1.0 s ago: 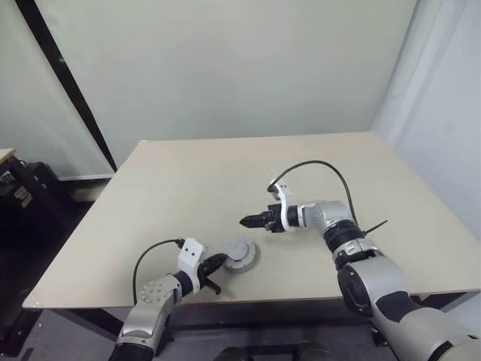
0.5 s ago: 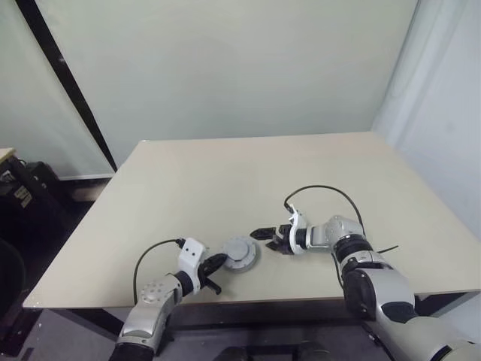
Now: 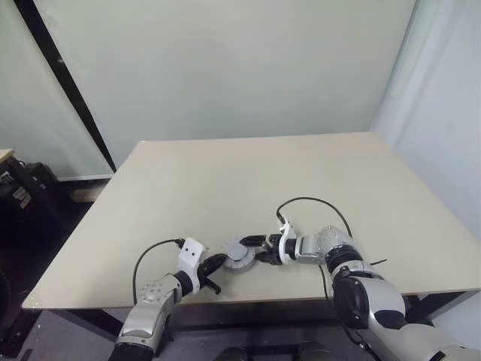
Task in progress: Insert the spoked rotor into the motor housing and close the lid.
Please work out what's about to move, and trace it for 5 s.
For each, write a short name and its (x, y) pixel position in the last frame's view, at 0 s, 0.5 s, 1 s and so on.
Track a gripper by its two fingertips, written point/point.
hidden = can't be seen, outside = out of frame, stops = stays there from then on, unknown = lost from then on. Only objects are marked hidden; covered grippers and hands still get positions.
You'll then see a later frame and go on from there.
grey round motor housing with lid: (239, 253) (236, 251) (237, 249) (231, 253) (225, 245) (223, 231) (222, 234) (222, 234) (224, 234) (205, 228) (188, 226)
left gripper: (226, 256)/(225, 259) (224, 255)/(222, 258) (224, 253)/(223, 256) (195, 247)/(217, 251) (206, 242)/(206, 248) (209, 229)/(208, 235) (219, 219)/(216, 234) (218, 220)/(216, 235) (219, 221)/(216, 235) (203, 217)/(201, 232) (190, 215)/(190, 231)
right gripper: (240, 241)/(255, 256) (246, 243)/(251, 252) (247, 241)/(251, 249) (240, 244)/(244, 252) (236, 242)/(239, 249) (234, 229)/(238, 237) (234, 232)/(238, 239) (234, 231)/(238, 240) (234, 226)/(239, 233) (239, 226)/(237, 235) (247, 227)/(239, 242)

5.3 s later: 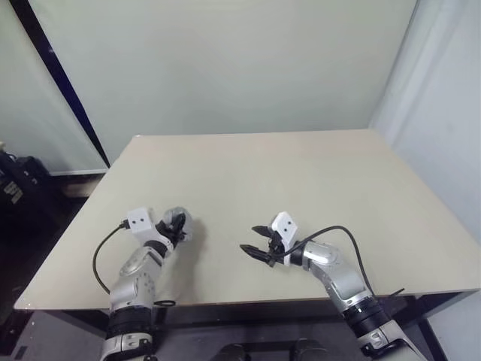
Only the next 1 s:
grey round motor housing with lid: (177, 224) (170, 227) (166, 233)
left gripper: (183, 214)/(183, 231) (180, 216)/(178, 232) (169, 222)/(170, 236)

